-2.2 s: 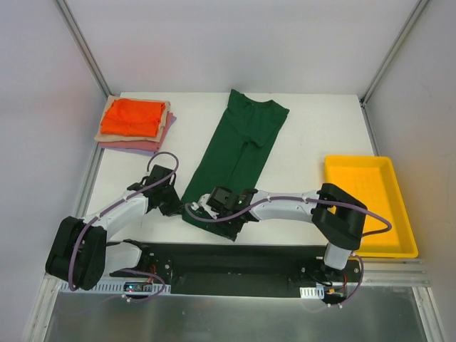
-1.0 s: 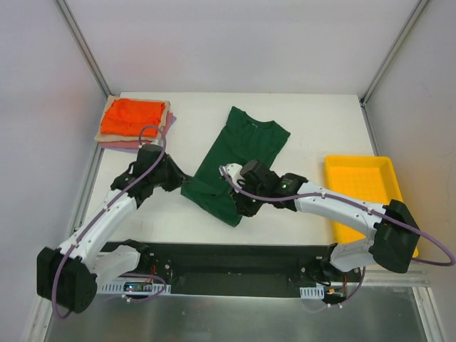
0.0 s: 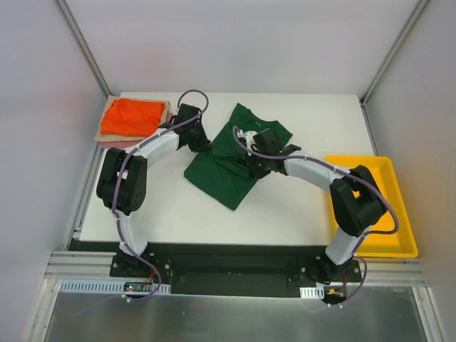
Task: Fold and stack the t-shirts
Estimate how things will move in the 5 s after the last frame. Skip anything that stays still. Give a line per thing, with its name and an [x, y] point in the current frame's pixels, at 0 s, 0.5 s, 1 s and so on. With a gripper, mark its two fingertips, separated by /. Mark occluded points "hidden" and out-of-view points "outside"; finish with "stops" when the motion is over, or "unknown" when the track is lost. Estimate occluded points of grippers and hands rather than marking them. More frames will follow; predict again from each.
dark green t-shirt: [237, 157] [237, 156] [237, 155] [241, 152] [249, 145] [252, 143] [252, 143] [251, 144] [230, 169] [216, 189] [215, 192]
robot's left gripper: [211, 147]/[211, 147] [200, 148]/[219, 140] [176, 159]/[196, 149] [165, 176]/[185, 163] [171, 177]/[191, 165] [194, 166]/[205, 160] [207, 167]/[208, 166] [207, 166]/[207, 166] [184, 171]/[184, 171] [173, 160]/[173, 160] [193, 155]/[193, 155]
robot's right gripper: [251, 176]/[252, 175] [247, 172]/[265, 164] [229, 178]/[245, 167] [219, 167]/[236, 159] [241, 150]/[259, 140] [238, 197]/[250, 181] [243, 199]/[254, 185] [250, 190]/[252, 188] [231, 208]/[231, 208] [225, 205]/[225, 205] [242, 189]/[242, 189]

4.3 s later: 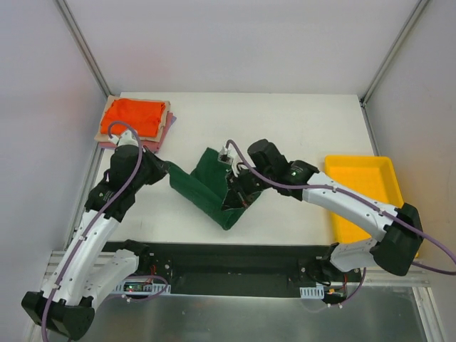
dark green t-shirt: [217, 188] [216, 191] [215, 194] [215, 194] [217, 193] [225, 193] [223, 188] [215, 180] [208, 173] [174, 142] [154, 113]
robot's left gripper: [168, 163]/[168, 163] [185, 155]/[185, 155] [197, 158]/[201, 156] [188, 158]/[208, 149] [191, 200]/[210, 190] [204, 204]/[224, 196] [186, 195]/[206, 187] [207, 190]/[209, 190] [191, 161]/[191, 161] [153, 125]/[153, 125] [146, 91]/[146, 91]
robot's right gripper: [222, 208]/[222, 208] [238, 192]/[238, 192] [246, 186]/[250, 186] [233, 186]/[250, 179] [226, 197]/[242, 194] [240, 181]/[258, 174] [268, 179]/[291, 174] [276, 183]/[299, 178] [285, 184]/[309, 180] [285, 187]/[308, 182] [286, 188]/[311, 184]

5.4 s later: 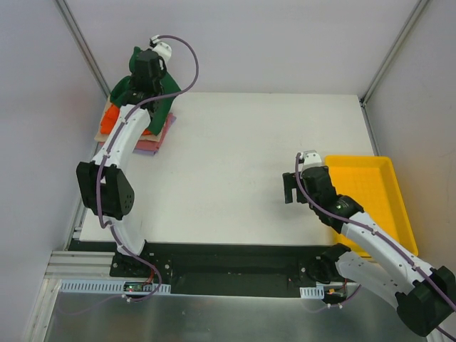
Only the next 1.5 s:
dark green t-shirt: [145, 93] [141, 101] [138, 108] [135, 114]
robot's left gripper: [134, 74]/[134, 74] [122, 98]/[122, 98] [104, 87]/[128, 92] [126, 97]/[151, 90]
robot's right gripper: [287, 189]/[311, 185] [292, 185]/[317, 182] [296, 179]/[321, 179] [297, 176]/[322, 180]

